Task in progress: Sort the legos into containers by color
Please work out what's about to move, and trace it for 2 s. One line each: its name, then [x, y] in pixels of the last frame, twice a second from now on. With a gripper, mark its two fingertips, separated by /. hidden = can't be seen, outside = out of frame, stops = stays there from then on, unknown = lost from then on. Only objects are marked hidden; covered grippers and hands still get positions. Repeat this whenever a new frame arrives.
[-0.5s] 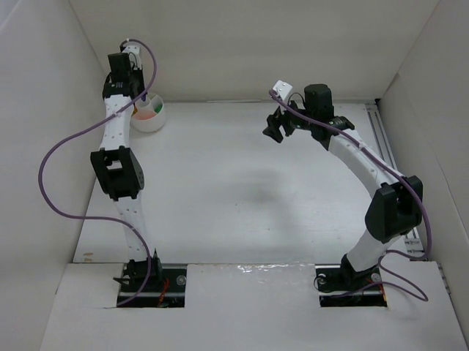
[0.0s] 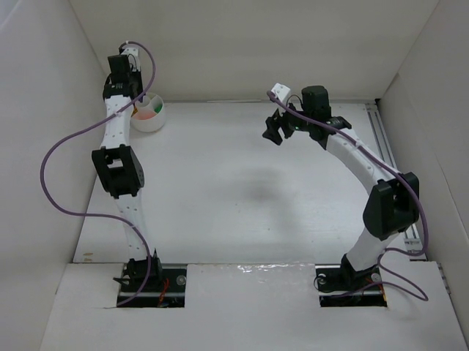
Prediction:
robot's left gripper: [135, 90]/[139, 90] [136, 92]/[140, 92] [132, 94]/[144, 94] [138, 88]/[153, 89] [171, 110]/[194, 112]
robot's right gripper: [263, 134]/[273, 120] [261, 134]/[271, 120] [260, 135]/[271, 120] [261, 133]/[273, 119] [296, 135]/[314, 132]

